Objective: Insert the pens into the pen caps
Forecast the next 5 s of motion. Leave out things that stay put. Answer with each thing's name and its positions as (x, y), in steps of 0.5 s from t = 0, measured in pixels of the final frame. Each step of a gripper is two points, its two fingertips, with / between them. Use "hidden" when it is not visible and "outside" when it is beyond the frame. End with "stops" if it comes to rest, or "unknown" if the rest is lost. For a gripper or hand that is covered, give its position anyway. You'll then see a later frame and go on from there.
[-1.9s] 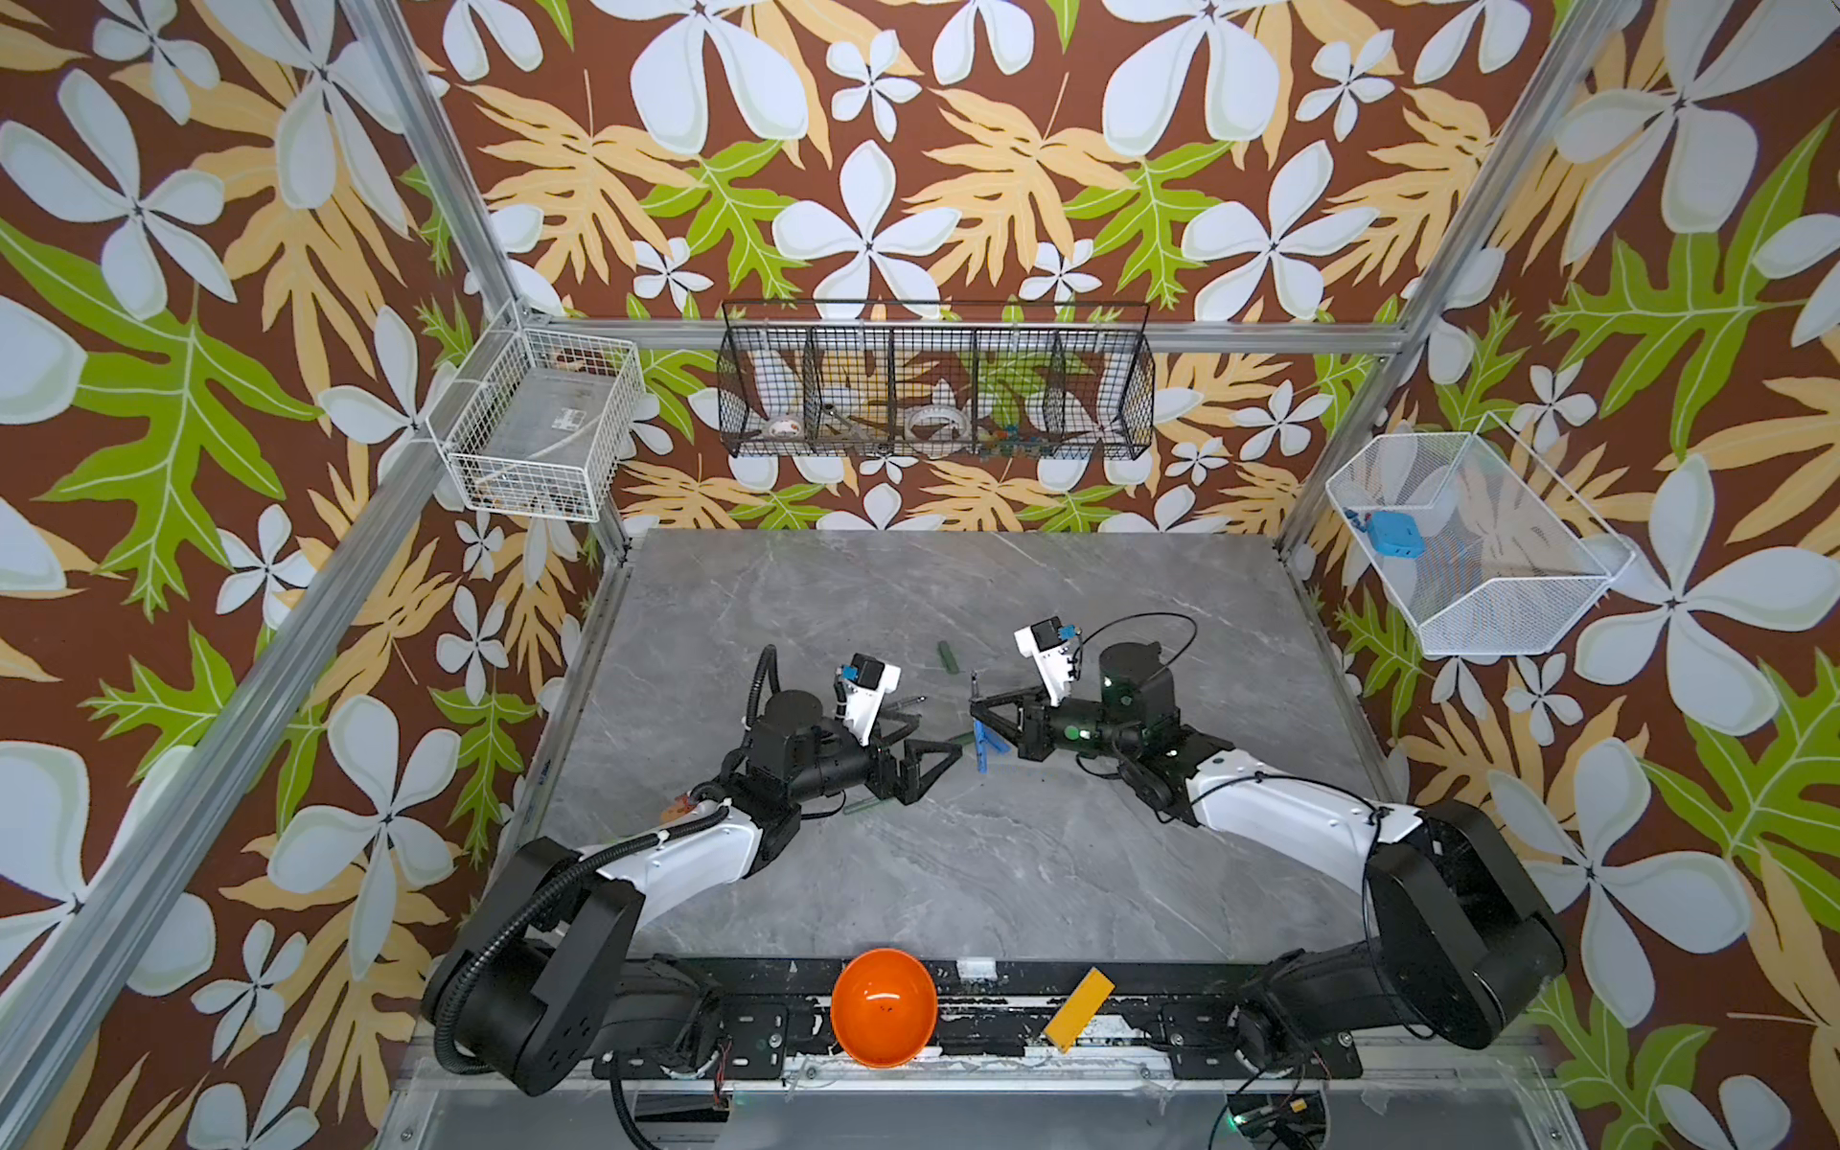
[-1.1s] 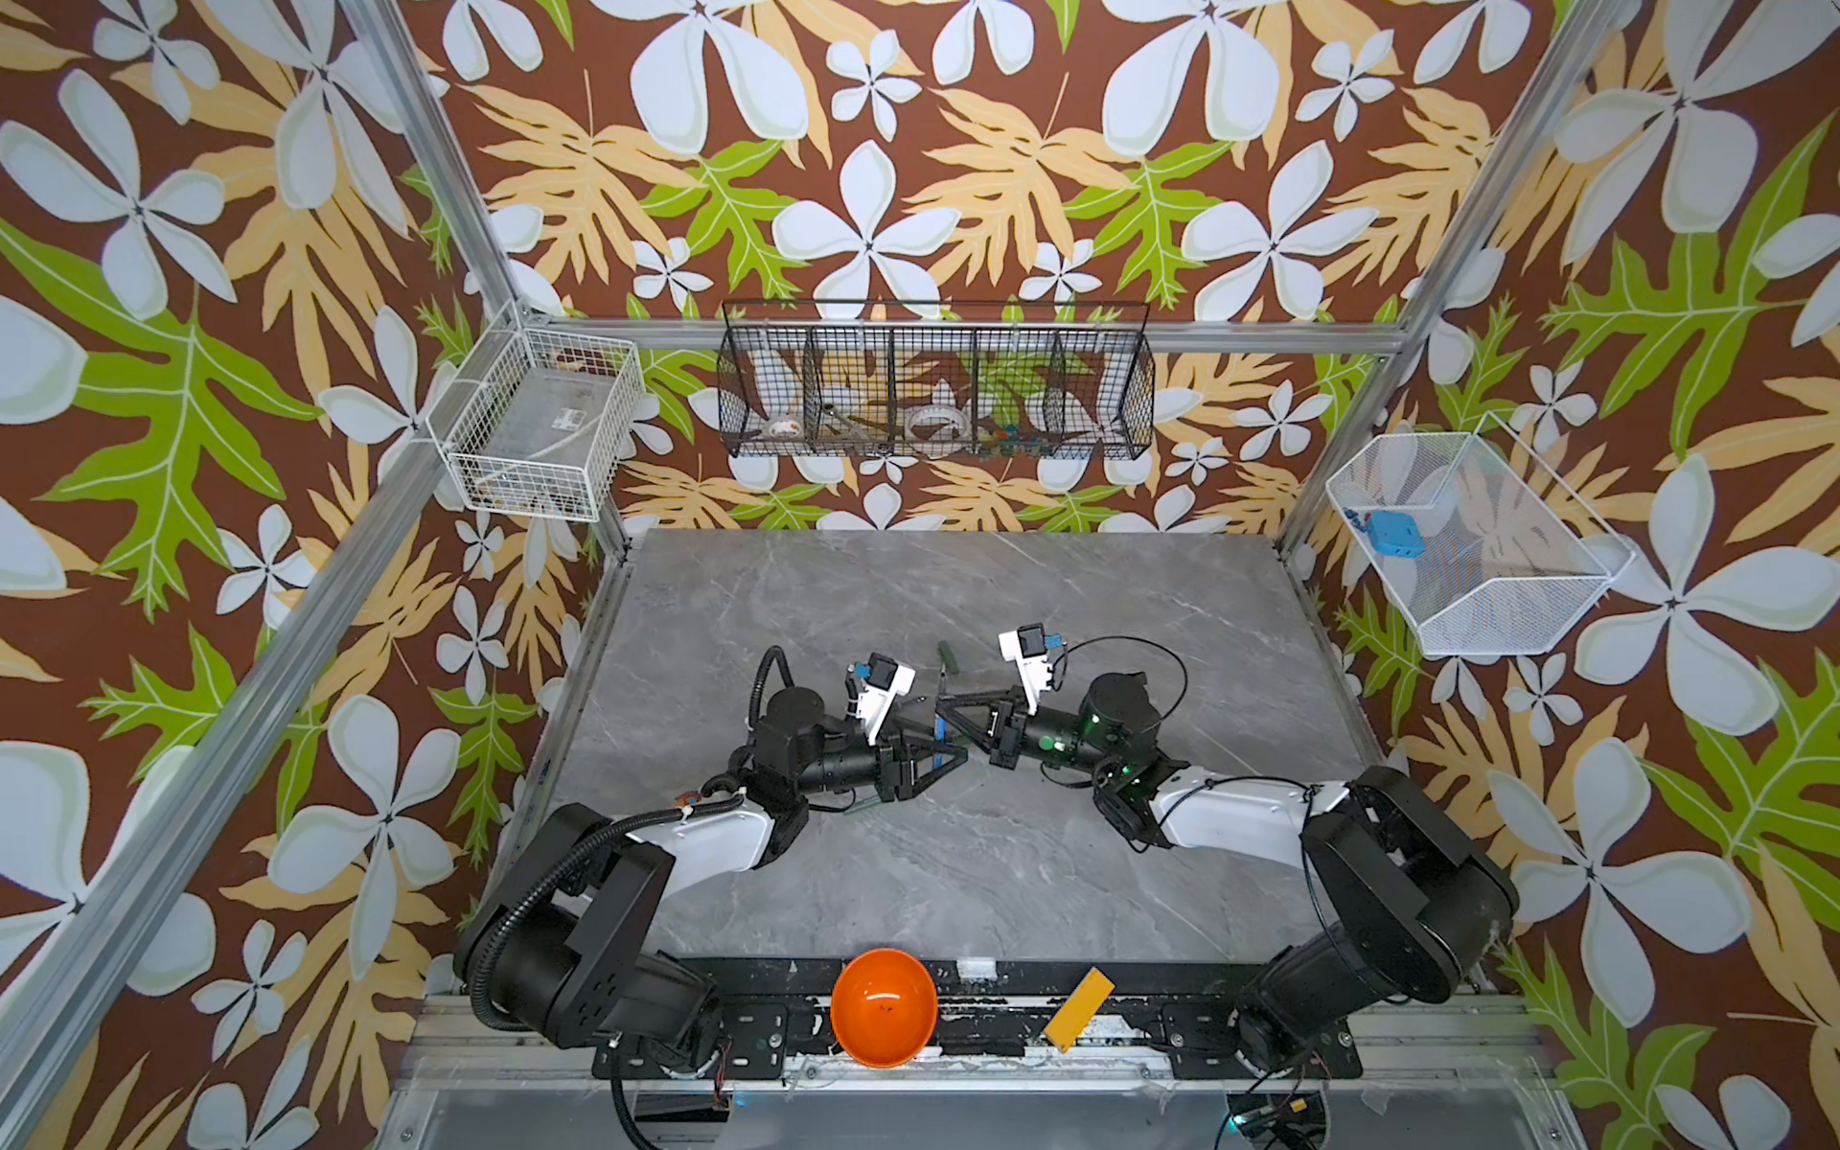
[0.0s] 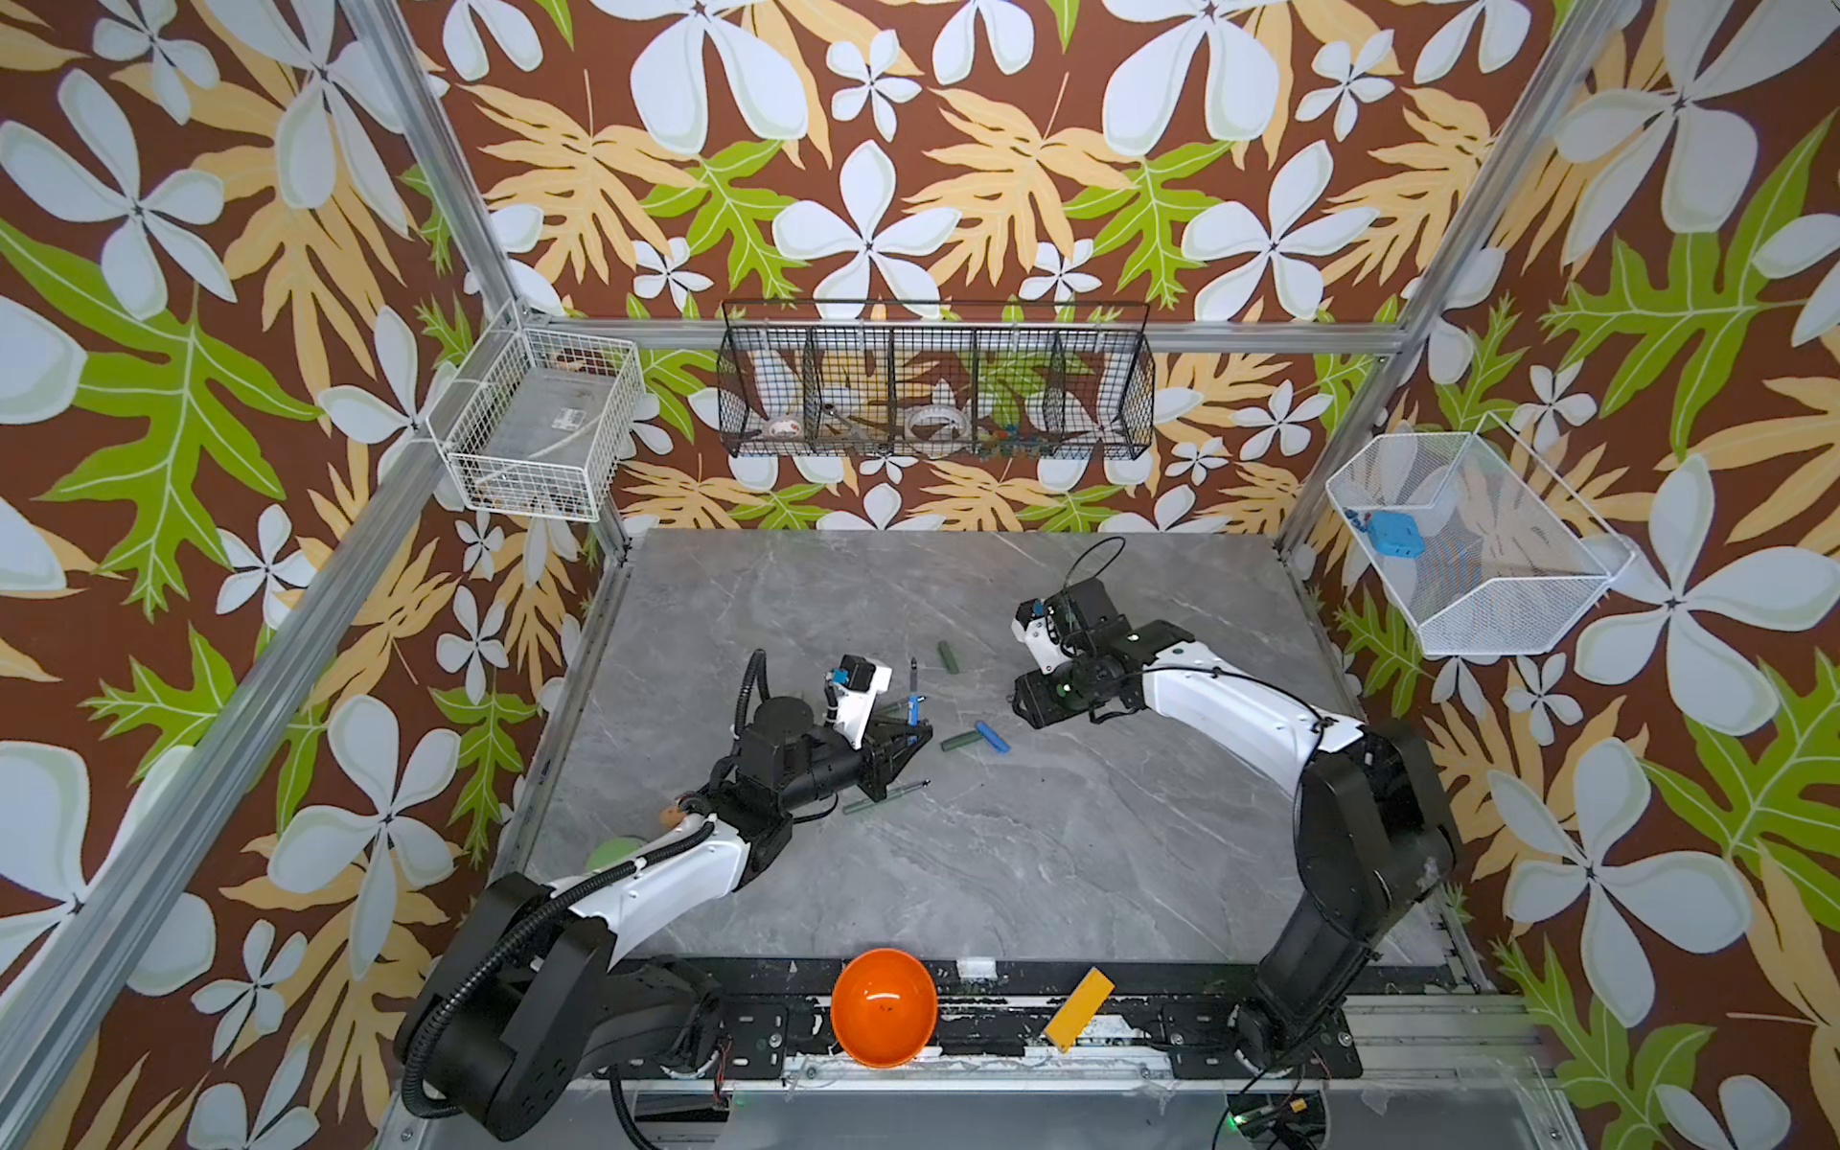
blue pen cap: (992, 736) (992, 736) hidden (989, 722) (987, 717) (983, 713) (983, 713) (983, 714) (985, 718) (989, 721) (1013, 700)
robot's right gripper: (1015, 710)/(1043, 699) (1003, 756)/(1030, 738) (997, 756)/(1026, 738) (1005, 738)/(1035, 721) (1001, 715)/(1032, 699) (994, 692)/(1025, 676) (971, 708)/(1002, 697) (967, 715)/(992, 706) (972, 717)/(989, 709) (975, 710)/(983, 706) (993, 691)/(998, 690)

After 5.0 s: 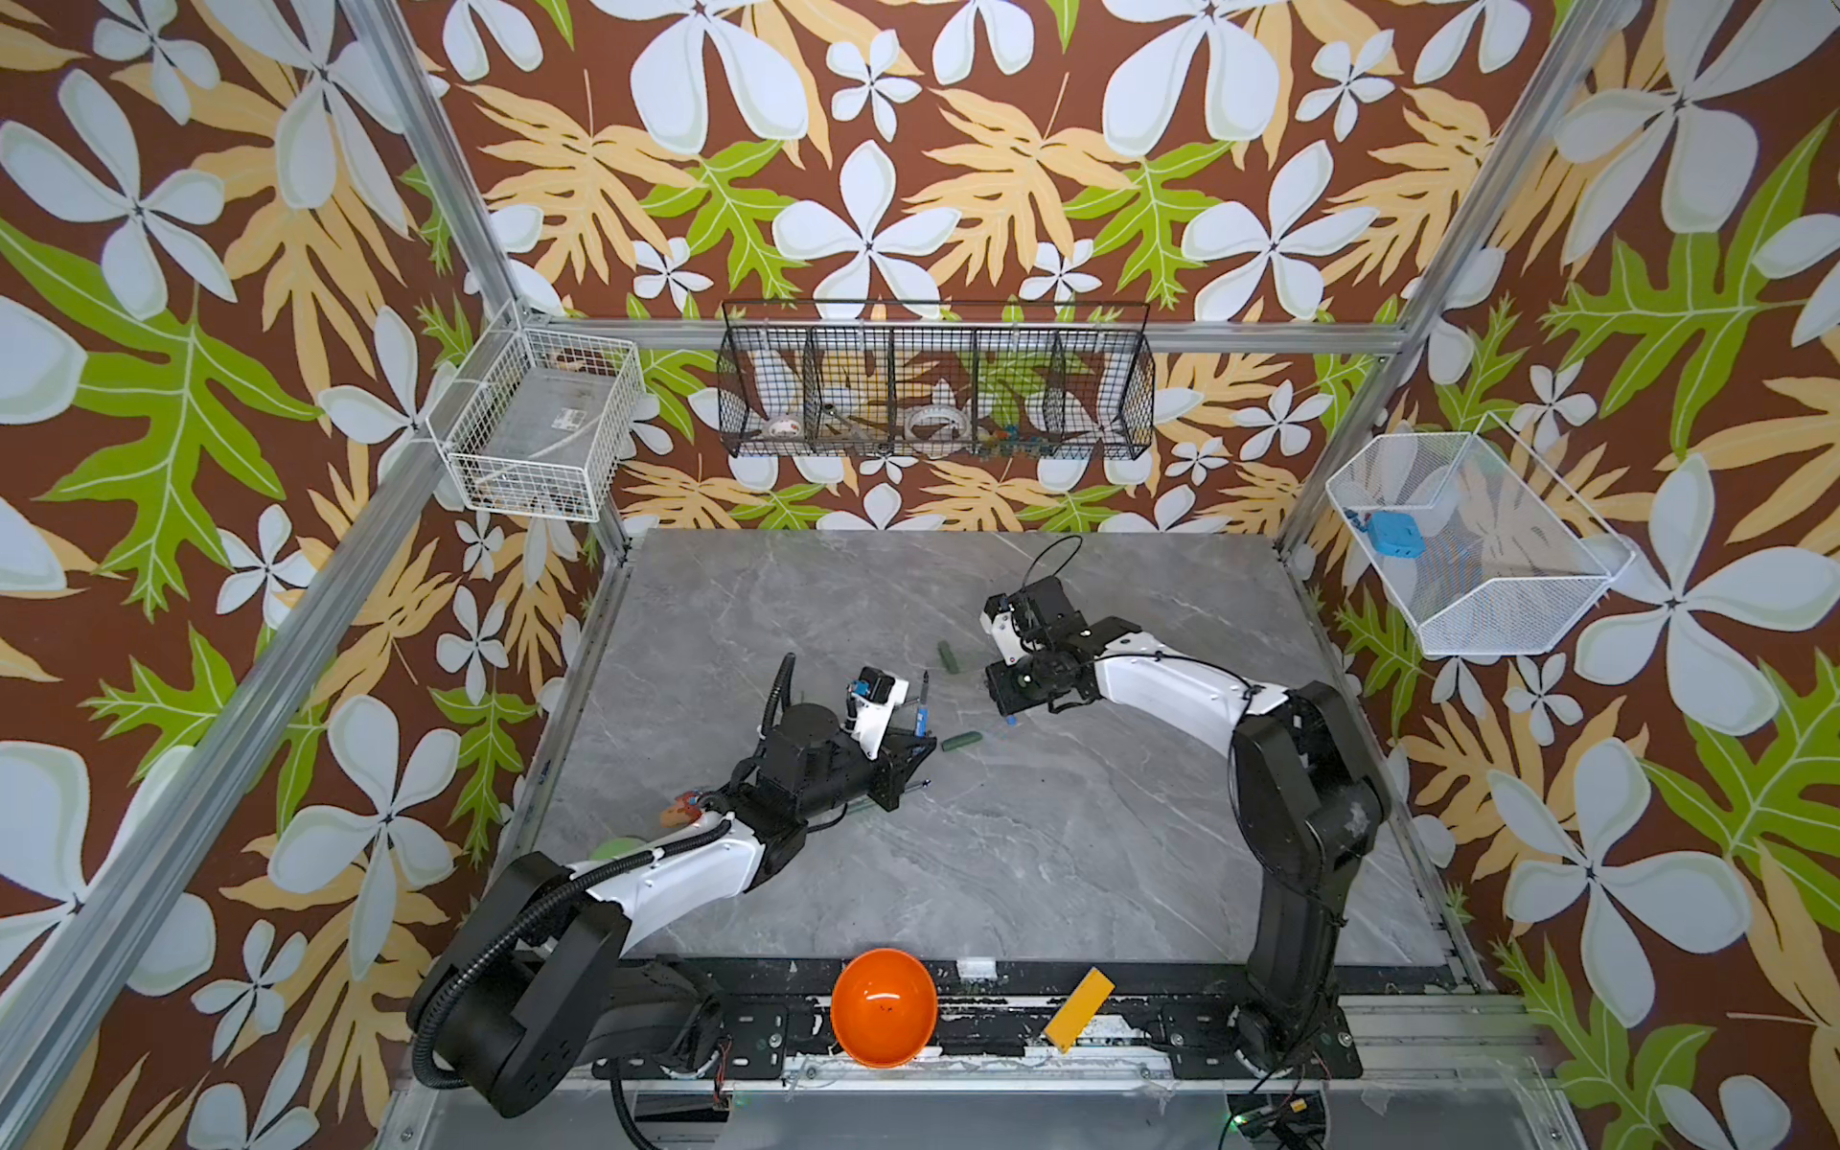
blue pen: (923, 716) (949, 728) (958, 730) (960, 730) (960, 730) (960, 730) (960, 718) (958, 688) stops
blue pen cap: (1015, 701) (991, 682) (981, 657) (971, 663) (966, 673) (966, 682) (965, 676) (963, 650) stops
robot's left gripper: (928, 739)/(934, 743) (957, 753)/(962, 757) (967, 755)/(972, 759) (969, 755)/(973, 760) (969, 754)/(973, 758) (968, 752)/(973, 757) (964, 746)/(969, 750) (964, 710)/(970, 714) stops
robot's right gripper: (993, 694)/(998, 692) (981, 664)/(986, 663) (981, 630)/(983, 629) (969, 637)/(972, 636) (961, 649)/(964, 648) (962, 660)/(965, 658) (960, 670)/(965, 666) (971, 695)/(990, 675) (971, 650)/(988, 632) (959, 646)/(972, 631) (955, 644)/(957, 642)

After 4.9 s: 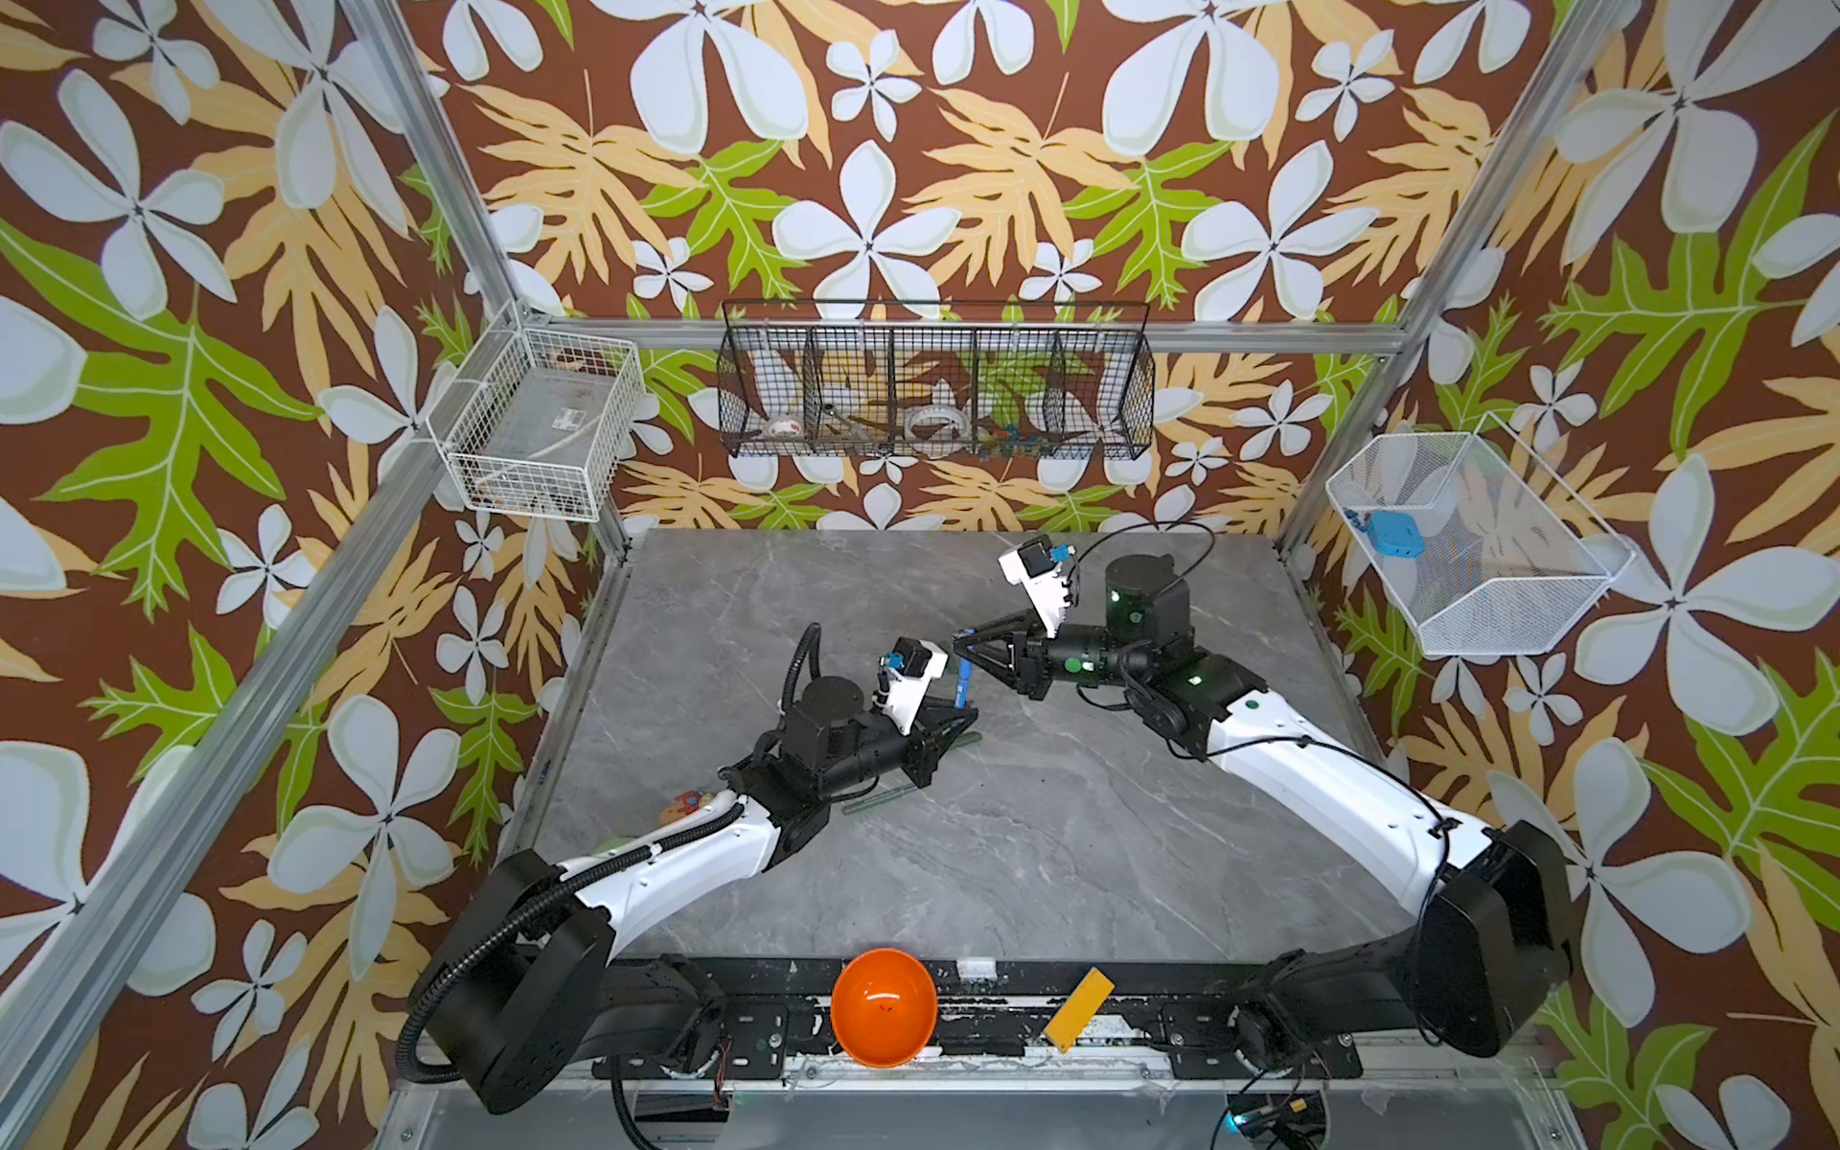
blue pen: (960, 681) (965, 663) (970, 651) (980, 651) (983, 669) (986, 670) (989, 665) (990, 660) (983, 642) (943, 638) hidden
blue pen cap: (966, 647) (973, 627) (980, 615) (992, 616) (989, 632) (992, 635) (994, 631) (995, 622) (989, 604) (949, 598) hidden
robot's left gripper: (970, 708)/(975, 713) (974, 684)/(980, 689) (976, 665)/(982, 669) (986, 665)/(991, 670) (991, 689)/(996, 694) (995, 688)/(1000, 693) (996, 683)/(1001, 688) (996, 677)/(1001, 682) (1009, 660)/(1014, 665) (889, 669)/(896, 671) (818, 756)/(826, 756)
robot's right gripper: (955, 647)/(959, 640) (960, 633)/(961, 631) (966, 621)/(967, 620) (984, 619)/(987, 614) (982, 664)/(995, 641) (978, 655)/(989, 636) (982, 647)/(987, 640) (983, 643)/(984, 642) (997, 628)/(998, 626) (1034, 643)/(1057, 627) (1021, 667)/(1043, 656)

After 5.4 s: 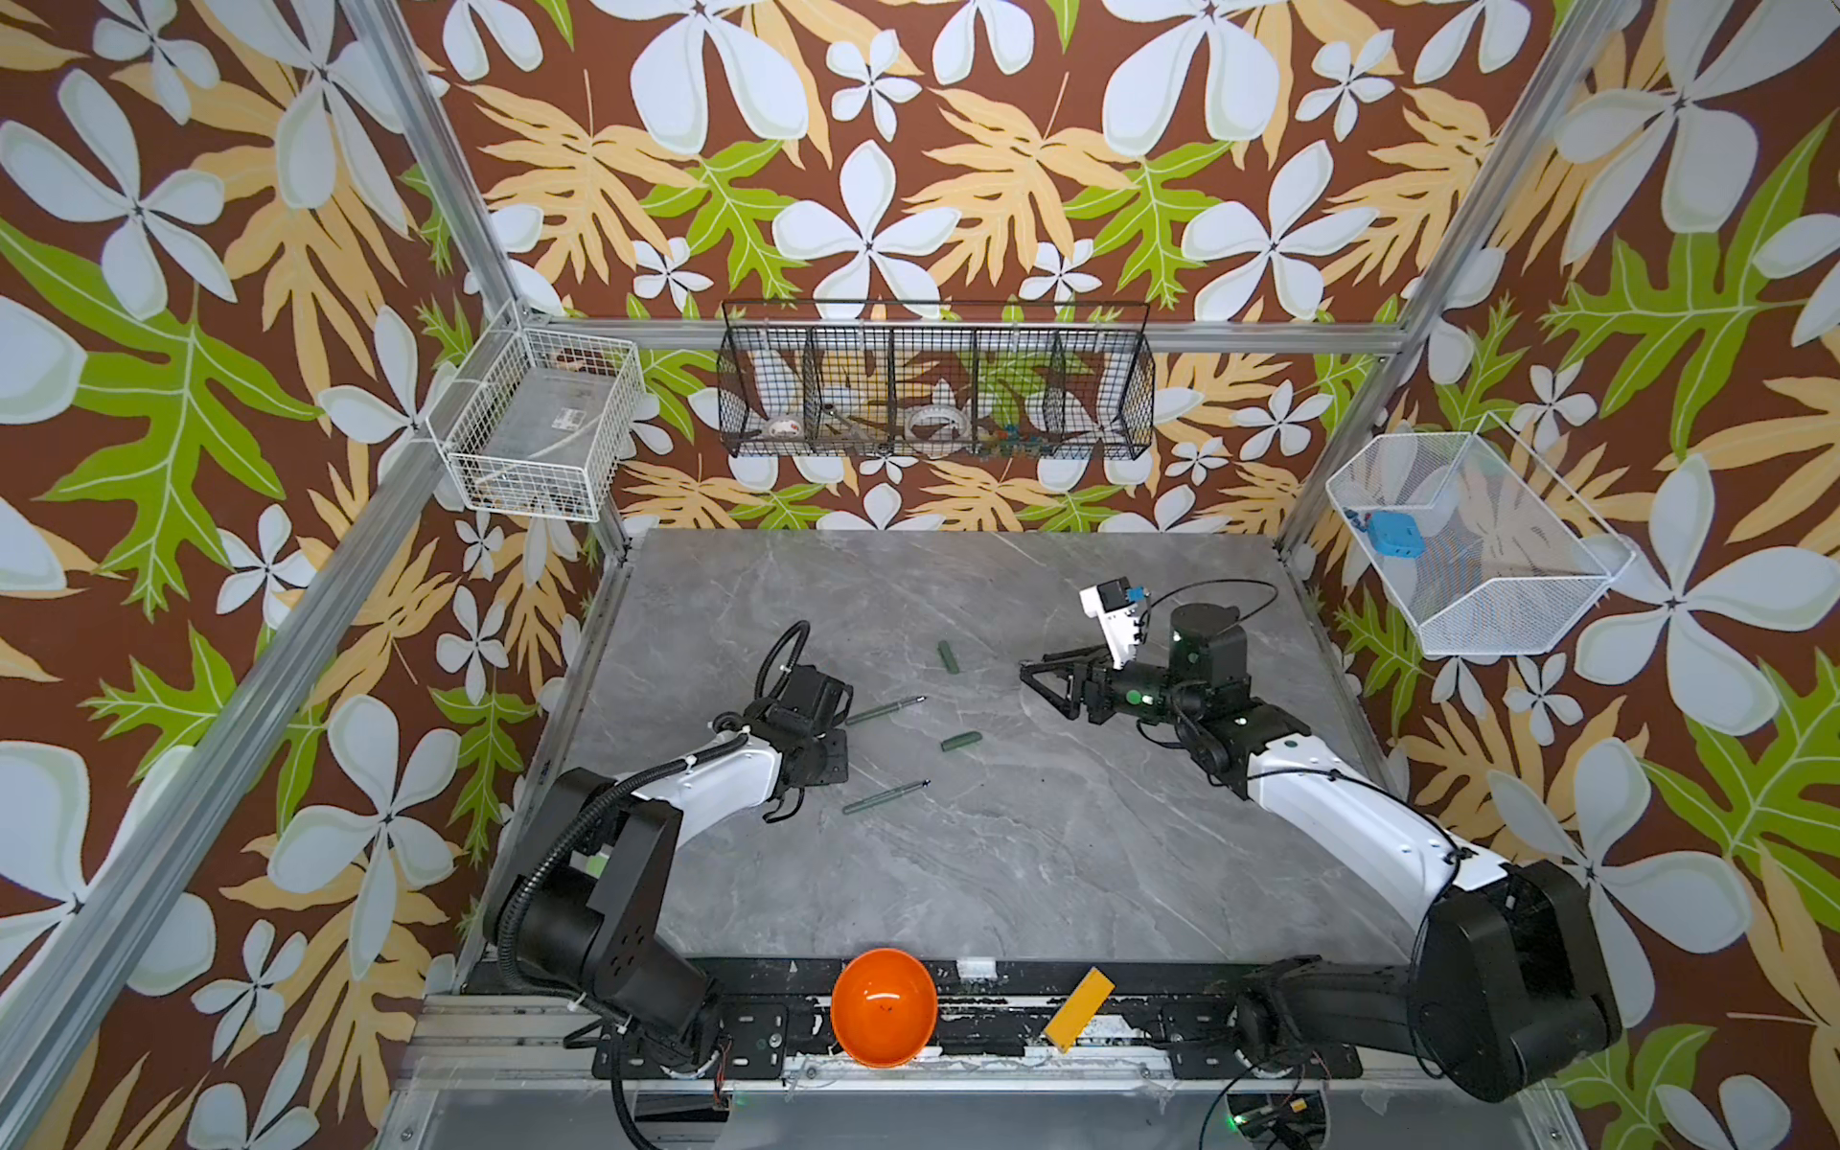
robot's left gripper: (817, 760)/(824, 760) (816, 767)/(823, 766) (804, 768)/(827, 768) (798, 714)/(856, 713) (848, 749)/(908, 771) (863, 768)/(920, 795) (861, 790)/(913, 819) (864, 801)/(902, 820) (881, 809)/(903, 819) (878, 814)/(905, 826) (890, 818)/(892, 819)
robot's right gripper: (1023, 673)/(1044, 662) (1022, 670)/(1044, 660) (1022, 666)/(1044, 655) (1025, 670)/(1047, 659) (1057, 683)/(1103, 671) (1062, 692)/(1108, 681) (1056, 699)/(1100, 689) (1054, 699)/(1097, 690) (1046, 699)/(1088, 691) (1041, 698)/(1082, 689) (1030, 706)/(1069, 697)

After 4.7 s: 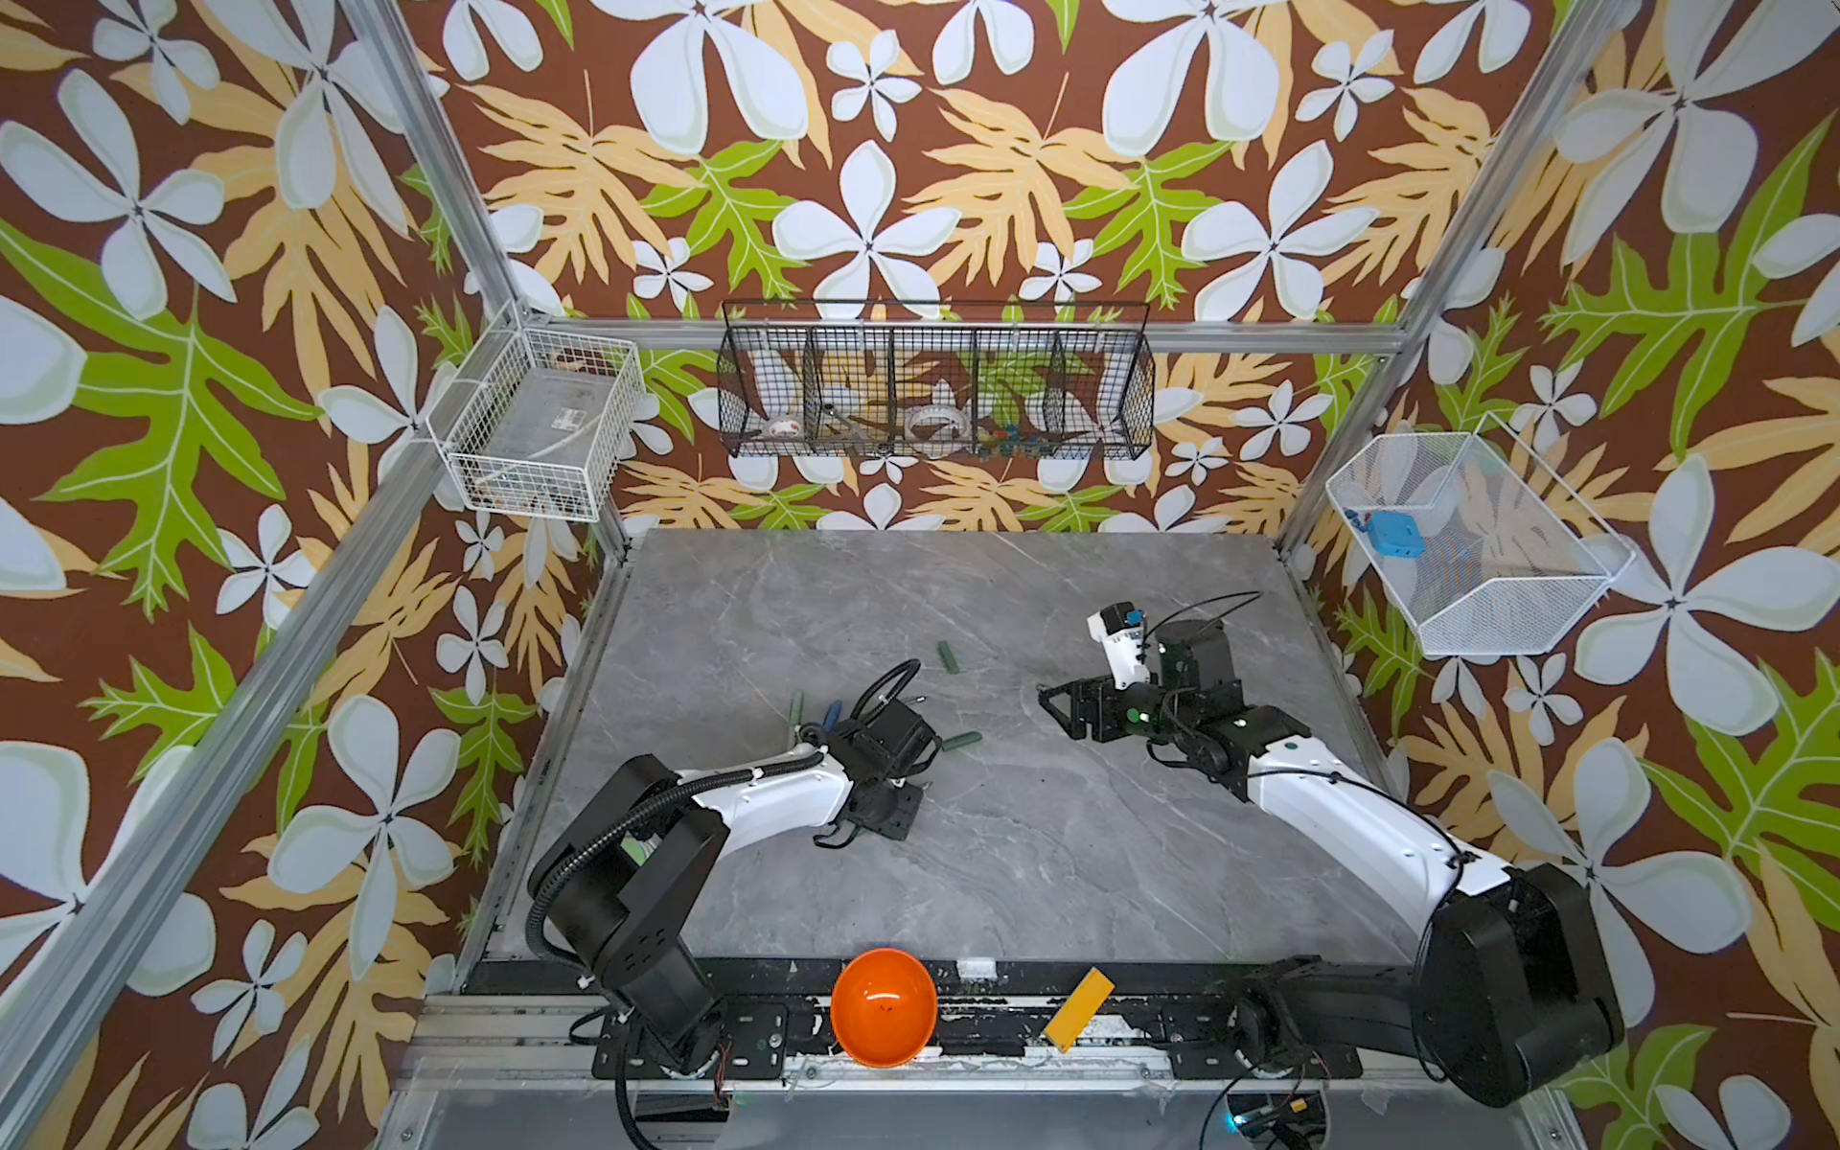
dark green pen: hidden hidden hidden hidden (992, 745) (998, 751) (998, 749) (972, 718) (918, 685) stops
robot's left gripper: (877, 818)/(898, 827) (903, 809)/(908, 811) (966, 756)/(972, 758) (989, 759)/(994, 761) (982, 744)/(1012, 756) (991, 753)/(1022, 765) (1006, 759)/(1022, 766) (993, 742)/(998, 744) (916, 695)/(923, 698) stops
robot's right gripper: (1041, 698)/(1082, 689) (1015, 728)/(1052, 721) (999, 739)/(1022, 742) (986, 724)/(1000, 729) (992, 703)/(993, 703) (1002, 700)/(1004, 700) (1000, 699)/(1001, 699) (1006, 681)/(1021, 679) (971, 749)/(1001, 749) (949, 757)/(982, 757) (933, 731)/(968, 730)

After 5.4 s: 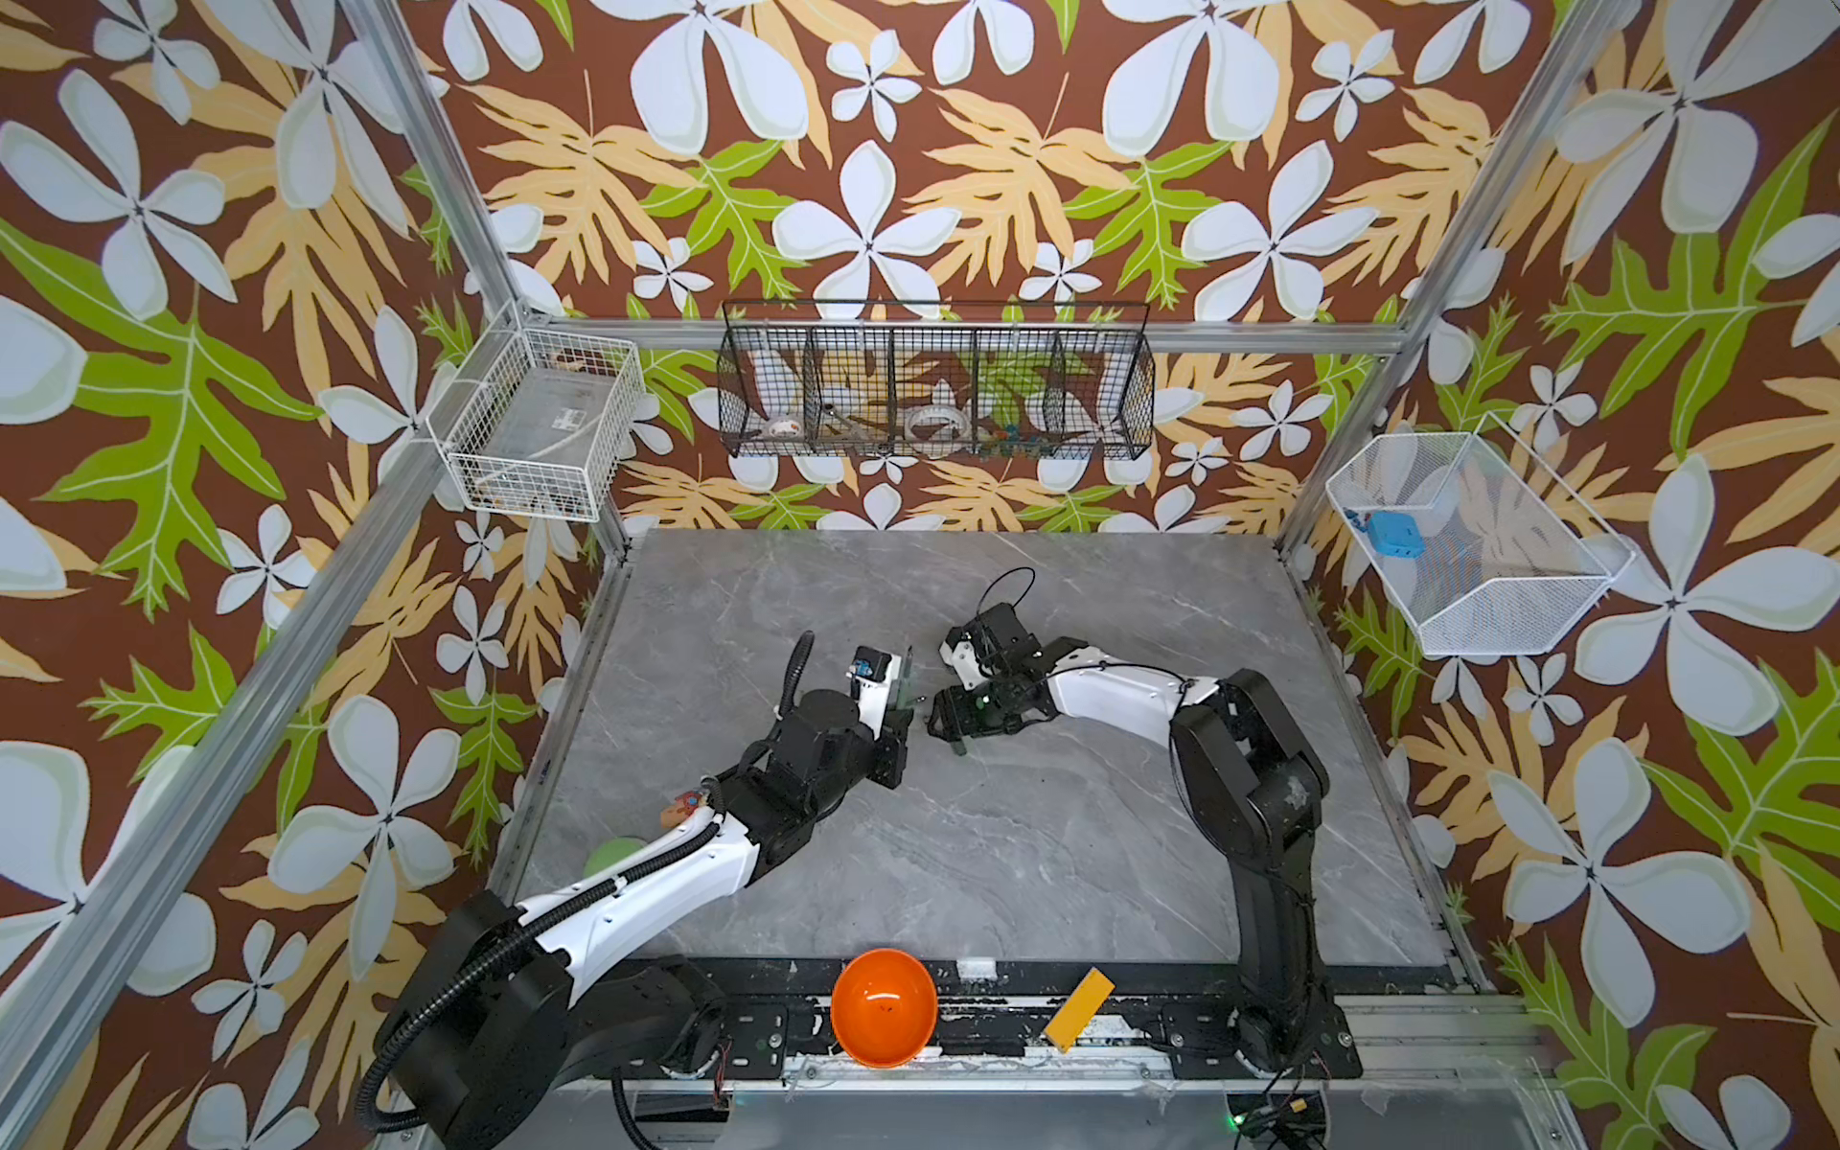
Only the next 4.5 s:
dark green pen: (903, 687) (900, 696) (898, 701) (900, 706) (914, 717) (929, 730) (939, 735) stops
dark green pen cap: (960, 742) hidden hidden hidden hidden (983, 684) (972, 672) (964, 667) (958, 672) (952, 676)
robot's left gripper: (903, 711)/(909, 714) (901, 716)/(908, 720) (898, 719)/(905, 723) (897, 723)/(904, 726) (912, 737)/(919, 740) (928, 750)/(934, 754) (945, 753)/(951, 758) stops
robot's right gripper: (930, 731)/(963, 726) (932, 743)/(957, 732) (948, 742)/(959, 737) (957, 743)/(960, 742) (973, 719)/(976, 718) (986, 686)/(989, 685) (968, 656)/(970, 655) (957, 658)/(959, 656) stops

